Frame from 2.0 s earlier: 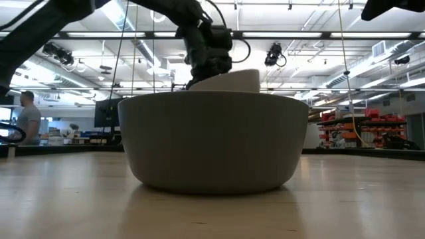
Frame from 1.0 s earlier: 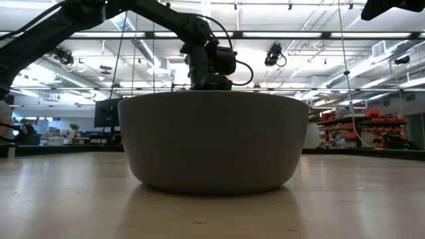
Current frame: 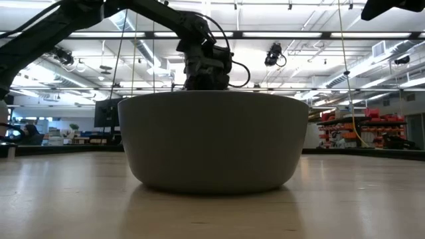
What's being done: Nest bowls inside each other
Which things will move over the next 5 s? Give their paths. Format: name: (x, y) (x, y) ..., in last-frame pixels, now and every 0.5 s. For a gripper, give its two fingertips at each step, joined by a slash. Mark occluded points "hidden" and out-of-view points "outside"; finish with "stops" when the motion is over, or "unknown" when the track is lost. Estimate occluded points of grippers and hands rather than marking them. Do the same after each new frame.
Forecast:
robot's left gripper: (200, 117)/(202, 113) (198, 86)/(200, 82) (191, 95)/(191, 94) (194, 106)/(194, 105) (196, 110)/(196, 110) (174, 91)/(174, 91) (159, 70)/(158, 69) (128, 77)/(128, 77) (108, 95)/(108, 94) (109, 97)/(108, 96) (111, 97)/(110, 96)
robot's right gripper: (366, 20)/(366, 21) (365, 20)/(365, 21) (365, 20)/(365, 21) (365, 20)/(365, 21) (365, 20)/(365, 21) (366, 20)/(366, 21) (400, 13)/(400, 14) outside outside outside outside

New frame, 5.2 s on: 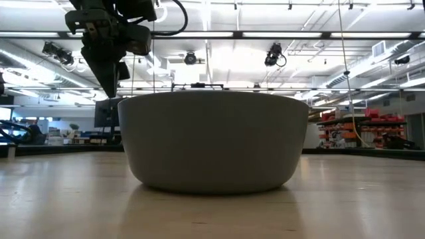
white bowl: hidden hidden hidden hidden hidden (422, 127) (399, 80) (346, 38) (296, 48) (246, 59) (223, 78)
robot's left gripper: (111, 97)/(111, 96) (112, 97)/(112, 96) (113, 96)/(112, 96) (113, 96)/(113, 96) (113, 96)/(113, 95) (114, 96)/(113, 95) (116, 95)/(116, 95) (117, 96)/(116, 95) (117, 96)/(116, 95) (111, 98)/(110, 98) (102, 103)/(102, 103)
robot's right gripper: outside outside outside outside outside outside outside (348, 54)/(348, 54) (291, 49)/(291, 49) (258, 68)/(258, 68) (241, 85)/(241, 85)

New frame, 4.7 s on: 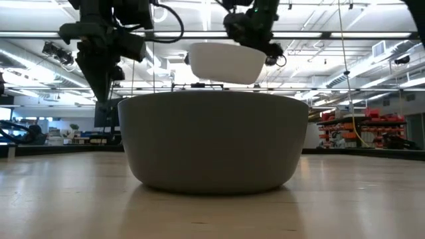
white bowl: (226, 63) (221, 86) (220, 101) (218, 105) hidden hidden hidden hidden hidden hidden hidden
robot's left gripper: (102, 103)/(102, 102) (104, 96)/(104, 95) (105, 76)/(105, 75) (106, 75)/(106, 75) (107, 75)/(107, 74) (107, 75)/(107, 74) (107, 75)/(107, 74) (110, 74)/(110, 73) (105, 67)/(105, 67) (109, 62)/(109, 61) (110, 63)/(110, 62)
robot's right gripper: (247, 73)/(247, 73) (240, 91)/(240, 91) (239, 105)/(239, 105) (239, 113)/(240, 113) (234, 106)/(236, 107) (234, 105)/(237, 107) (234, 82)/(237, 84) (229, 79)/(230, 79) (241, 61)/(241, 62) (265, 31)/(266, 37) (286, 91)/(288, 97)

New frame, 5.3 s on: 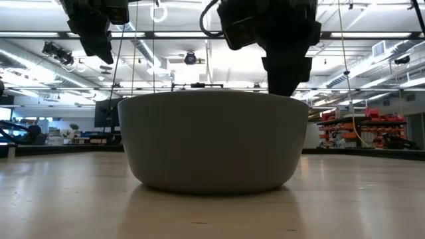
dark gray bowl: (213, 142) (213, 142) (239, 142) (272, 143) (302, 143) (322, 143) (319, 125) (267, 53) (242, 68) (218, 82) (213, 91)
robot's right gripper: (279, 99)/(281, 107) (268, 102)/(271, 110) (277, 121)/(279, 127) (290, 141)/(292, 145) (324, 172)/(324, 172) (318, 170)/(318, 170) (304, 135)/(303, 135) (257, 76)/(258, 76) (225, 59)/(226, 59) (223, 93)/(223, 93) (235, 110)/(235, 110)

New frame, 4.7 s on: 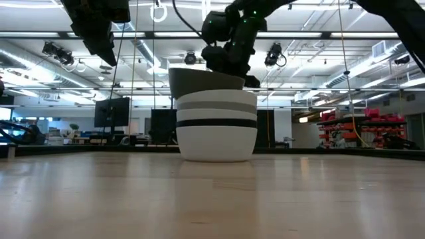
dark gray bowl: (208, 88) (216, 93) (224, 98) (227, 100) (228, 102) (230, 103) (233, 104) (237, 105) stops
beige bowl: (216, 118) (221, 118) (225, 118) (226, 118) (227, 118) (229, 118) (232, 119) (236, 119) stops
white bowl: (217, 109) (221, 109) (225, 108) (226, 108) (227, 108) (229, 108) (233, 108) (237, 108) stops
white bowl: (216, 127) (221, 127) (225, 127) (226, 127) (227, 127) (229, 127) (232, 127) (236, 127) stops
black bowl: (216, 136) (221, 136) (225, 136) (226, 136) (227, 136) (229, 136) (232, 136) (236, 136) stops
white bowl: (216, 143) (220, 143) (224, 143) (225, 143) (226, 143) (228, 143) (232, 143) (236, 143) stops
robot's left gripper: (114, 65)/(114, 65) (114, 65)/(114, 65) (114, 65)/(114, 65) (114, 65)/(114, 65) (112, 69)/(112, 68) (105, 82)/(105, 82) (111, 80)/(110, 80) (111, 80)/(111, 80) (120, 78)/(120, 77) (123, 77)/(123, 77) (127, 76)/(127, 75)
robot's right gripper: (223, 102)/(223, 102) (243, 109)/(243, 109) (244, 110)/(245, 110) (242, 108)/(246, 110) (243, 98)/(248, 100) (245, 76)/(250, 79) (245, 72)/(246, 73) (258, 101)/(258, 101) (224, 87)/(224, 87) (220, 102)/(220, 102) (220, 108)/(220, 108)

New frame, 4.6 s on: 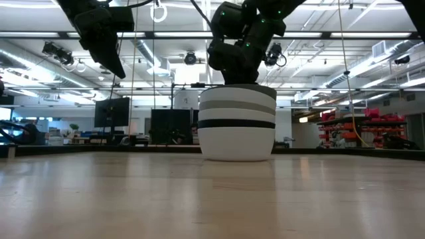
robot's left gripper: (123, 77)/(123, 77) (127, 76)/(127, 76) (129, 75)/(129, 75) (130, 83)/(130, 83) (145, 95)/(145, 95) (147, 89)/(147, 89) (142, 45)/(142, 44) (133, 37)/(133, 36) (123, 23)/(122, 21) (119, 11)/(118, 10) (113, 19)/(112, 17)
robot's right gripper: (223, 107)/(223, 107) (217, 106)/(217, 106) (217, 120)/(217, 120) (213, 114)/(213, 114) (223, 109)/(223, 109) (230, 39)/(230, 39) outside outside outside outside outside

